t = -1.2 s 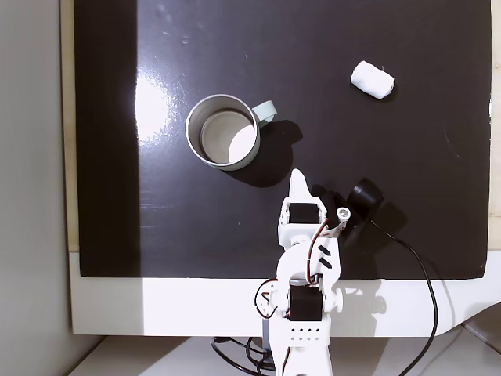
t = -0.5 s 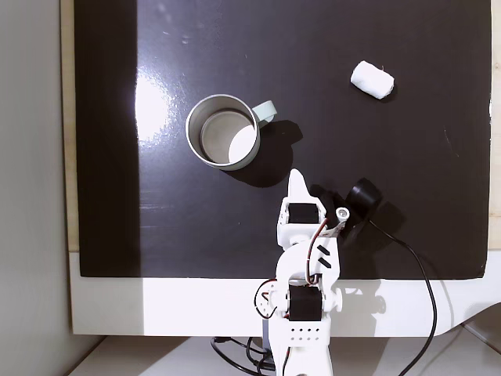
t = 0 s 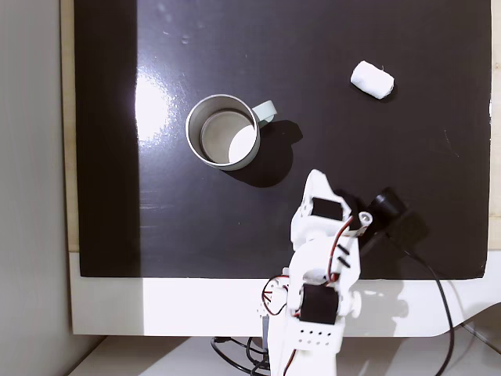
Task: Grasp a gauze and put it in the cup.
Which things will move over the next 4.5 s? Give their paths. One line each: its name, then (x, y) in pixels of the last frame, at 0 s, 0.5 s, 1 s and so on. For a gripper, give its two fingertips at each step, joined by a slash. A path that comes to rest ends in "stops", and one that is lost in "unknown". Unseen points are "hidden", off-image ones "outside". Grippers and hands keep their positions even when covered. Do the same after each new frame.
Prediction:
white gauze roll: (372, 80) (372, 80) (372, 80) (372, 80) (372, 80) (371, 83) (370, 86) (378, 71) (342, 58) hidden
gripper: (315, 172)/(315, 172) (345, 133)/(345, 133) (371, 112)/(387, 96) (371, 99)/(396, 68) (366, 98)/(390, 67) (361, 102)/(382, 76) (361, 105)/(366, 98) (378, 77)/(384, 70) (357, 64)/(362, 57) (253, 84)/(253, 76)

